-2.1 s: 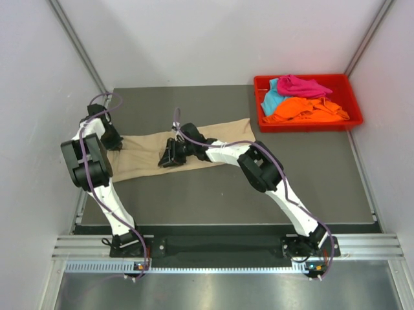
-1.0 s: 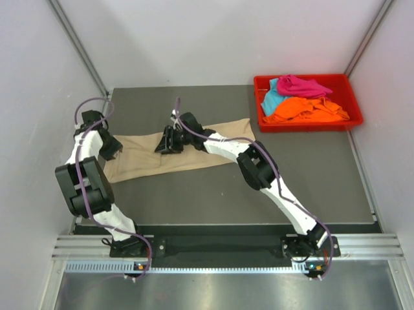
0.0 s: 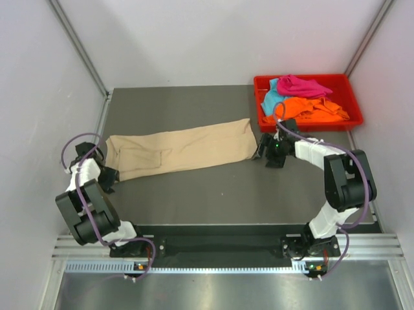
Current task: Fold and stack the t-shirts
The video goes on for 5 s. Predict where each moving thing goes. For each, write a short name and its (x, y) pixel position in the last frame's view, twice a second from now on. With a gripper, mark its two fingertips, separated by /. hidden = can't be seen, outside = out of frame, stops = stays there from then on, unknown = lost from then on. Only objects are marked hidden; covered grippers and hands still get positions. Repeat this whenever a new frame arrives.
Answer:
beige t-shirt: (182, 150) (182, 150) (182, 151) (182, 156) (185, 162) (185, 162) (185, 162) (185, 162) (185, 162) (185, 161) (185, 158)
robot's left gripper: (114, 191)/(117, 182) (113, 193)/(117, 184) (116, 190)/(120, 181) (105, 149)/(112, 140) (120, 137)/(127, 131) (118, 137)/(125, 132) (124, 125)/(133, 122) (124, 133)/(132, 130) (123, 136)/(132, 132) (128, 134)/(128, 134) (139, 112)/(139, 112)
robot's right gripper: (253, 159)/(266, 165) (252, 151)/(259, 156) (257, 157)/(257, 157) (255, 180)/(255, 180) (256, 188)/(256, 188) (256, 188)/(256, 188) (256, 188)/(256, 188) (256, 188)/(256, 188) (254, 189)/(254, 189) (253, 189)/(253, 189) (235, 197)/(235, 197)

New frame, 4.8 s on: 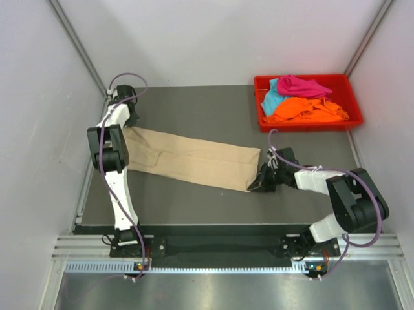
beige t-shirt: (185, 159) (185, 157) (185, 156) (185, 156) (185, 156) (187, 156) (199, 162) (203, 163) (200, 160) stops
robot's left gripper: (131, 126)/(131, 126) (149, 106)/(154, 103) (129, 102)/(142, 96) (112, 140)/(122, 129) (115, 134)/(122, 124) (122, 123)/(122, 123) (163, 106)/(163, 106) (190, 103)/(190, 103) (171, 100)/(176, 95) (155, 119)/(166, 111) (178, 201)/(188, 197)
robot's right gripper: (249, 189)/(249, 189) (215, 206)/(220, 206) (236, 169)/(251, 168) (243, 163)/(254, 161) (241, 166)/(249, 164) (243, 173)/(243, 173) (240, 205)/(240, 205) (230, 210)/(230, 210) (226, 205)/(226, 205) (229, 207)/(237, 207) (234, 212)/(241, 211)

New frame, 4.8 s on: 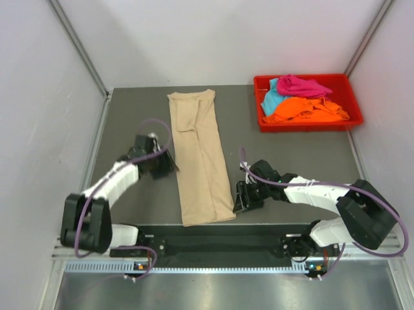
beige t-shirt: (199, 160) (199, 160) (199, 160) (199, 160) (199, 160) (198, 150) (197, 136) stops
robot's left gripper: (169, 175)/(178, 170) (183, 214)/(194, 209) (176, 220)/(185, 215) (181, 223)/(183, 222) (179, 227)/(179, 227) (183, 190)/(183, 190) (176, 148)/(176, 148) (174, 142)/(174, 142) (175, 140)/(175, 140) (167, 135)/(172, 131) (192, 152)/(192, 152)
robot's right gripper: (234, 210)/(242, 209) (233, 214)/(239, 213) (230, 214)/(237, 213) (230, 215)/(236, 214) (235, 219)/(235, 219) (226, 179)/(226, 179) (218, 137)/(218, 137) (216, 139)/(216, 139) (215, 135)/(215, 135) (217, 129)/(225, 132) (197, 144)/(197, 144)

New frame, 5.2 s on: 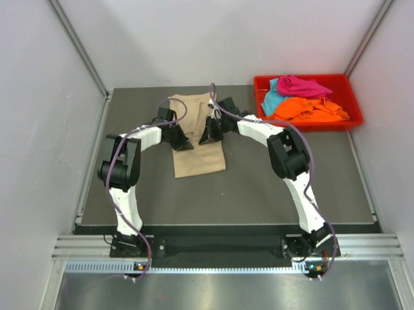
beige t-shirt: (196, 134) (196, 133) (196, 132) (196, 132) (196, 132) (196, 132) (196, 132) (196, 132) (196, 135) (200, 165) (202, 177)
robot's left gripper: (192, 147)/(192, 147) (189, 132)/(189, 132) (184, 134)/(185, 133) (185, 167)/(185, 167) (183, 168)/(183, 168) (172, 182)/(179, 176) (174, 181)/(180, 173) (175, 173)/(177, 169) (175, 172)/(175, 172) (173, 204)/(173, 204) (171, 219)/(171, 219)
robot's right gripper: (200, 143)/(200, 143) (211, 129)/(211, 129) (223, 129)/(226, 130) (203, 166)/(203, 166) (234, 174)/(234, 174) (222, 172)/(231, 175) (219, 166)/(225, 169) (219, 165)/(223, 168) (220, 166)/(220, 166) (229, 203)/(229, 203) (230, 223)/(230, 223)

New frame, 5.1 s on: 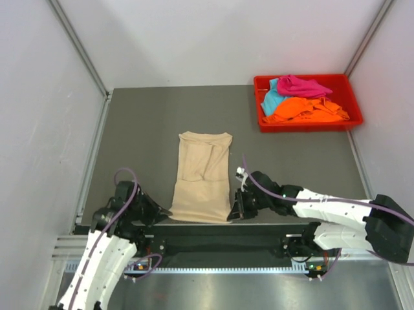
beige t-shirt: (202, 178) (204, 163) (204, 156) (204, 153) (202, 146) stops
robot's left gripper: (170, 214)/(170, 214) (175, 166)/(175, 166) (179, 131)/(179, 131) (182, 130)/(182, 130) (171, 121)/(178, 113) (191, 119)/(193, 117) (197, 125)/(197, 123) (192, 119)/(194, 116) (191, 134)/(191, 133) (186, 155)/(187, 154) (191, 149)/(191, 149)
robot's right gripper: (229, 218)/(229, 218) (227, 166)/(227, 166) (226, 138)/(226, 138) (227, 136)/(227, 136) (226, 115)/(233, 119) (217, 120)/(220, 121) (209, 128)/(209, 128) (224, 117)/(225, 117) (208, 135)/(210, 136) (213, 168)/(214, 168) (203, 159)/(203, 159)

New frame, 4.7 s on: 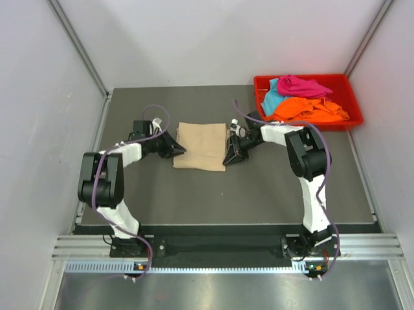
robot's left gripper: (185, 152)/(186, 150) (186, 164)/(186, 164) (184, 164)/(184, 164) (180, 140)/(182, 138) (183, 148)/(184, 148) (180, 141)/(180, 139) (193, 129)/(194, 127) (186, 132)/(188, 129) (173, 129)/(184, 122) (175, 130)/(186, 127) (180, 131)/(186, 129)
robot's right gripper: (223, 165)/(223, 165) (184, 162)/(185, 162) (215, 166)/(216, 166) (227, 145)/(228, 145) (207, 148)/(208, 149) (217, 136)/(218, 137) (201, 129)/(202, 131) (212, 136)/(214, 137) (229, 144)/(230, 145) (237, 166)/(238, 166) (237, 165)/(238, 165)

